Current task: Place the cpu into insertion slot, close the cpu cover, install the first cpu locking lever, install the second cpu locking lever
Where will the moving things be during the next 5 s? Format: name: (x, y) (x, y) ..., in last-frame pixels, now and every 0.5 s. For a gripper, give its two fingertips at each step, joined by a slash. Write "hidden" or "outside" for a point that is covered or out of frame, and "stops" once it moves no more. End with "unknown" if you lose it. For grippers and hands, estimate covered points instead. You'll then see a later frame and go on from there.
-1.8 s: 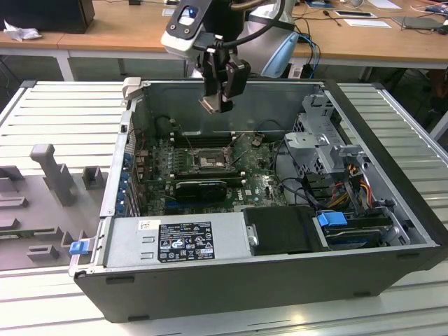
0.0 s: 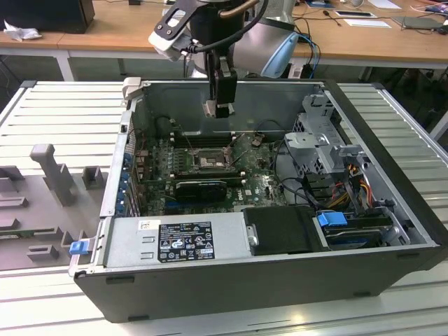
square silver CPU: (218, 108) (218, 111) (218, 114) (218, 117) (218, 120) (217, 122) (217, 124) (217, 126) (216, 130) (216, 134) (215, 139)
gripper: (222, 117)/(217, 102) (221, 121)/(217, 106) (220, 124)/(217, 109) (220, 127)/(217, 112) (220, 130)/(217, 114) (219, 132)/(217, 117) (219, 133)/(216, 118) (219, 136)/(216, 121) (219, 140)/(216, 124) (218, 144)/(216, 129) (217, 150)/(215, 135)

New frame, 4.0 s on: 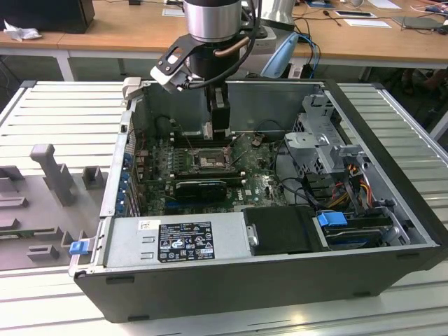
square silver CPU: (216, 130) (216, 134) (215, 139) (215, 143) (214, 146) (214, 149) (214, 152) (213, 154) (213, 156) stops
gripper: (219, 140)/(216, 124) (218, 144)/(216, 129) (217, 150)/(215, 135) (217, 155)/(215, 140) (216, 159)/(214, 143) (215, 159)/(213, 144) (215, 161)/(212, 147) (214, 164)/(212, 149) stops

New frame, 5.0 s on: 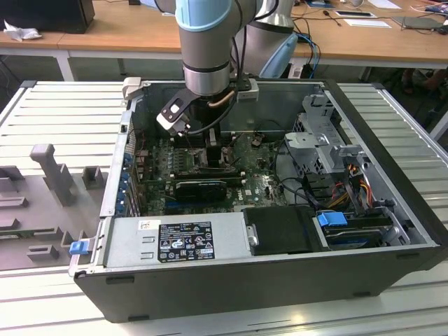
gripper: (213, 166)/(211, 152) (213, 167)/(211, 153) (213, 167)/(211, 153) (212, 167)/(211, 153) (212, 167)/(211, 153) (212, 167)/(211, 153) (213, 169)/(211, 151) (213, 166)/(211, 151) (213, 161)/(212, 155) (212, 156)/(212, 156) (212, 155)/(212, 155)

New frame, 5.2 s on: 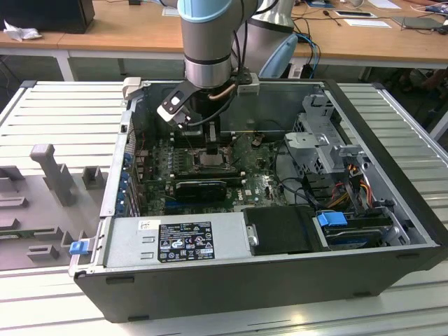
gripper: (212, 154)/(212, 154) (213, 150)/(213, 150) (213, 148)/(213, 148) (215, 148)/(215, 147) (220, 146)/(220, 146) (220, 145)/(220, 145) (224, 145)/(224, 145) (224, 144)/(224, 144) (228, 143)/(228, 143) (229, 142)/(229, 142) (231, 141)/(231, 141)

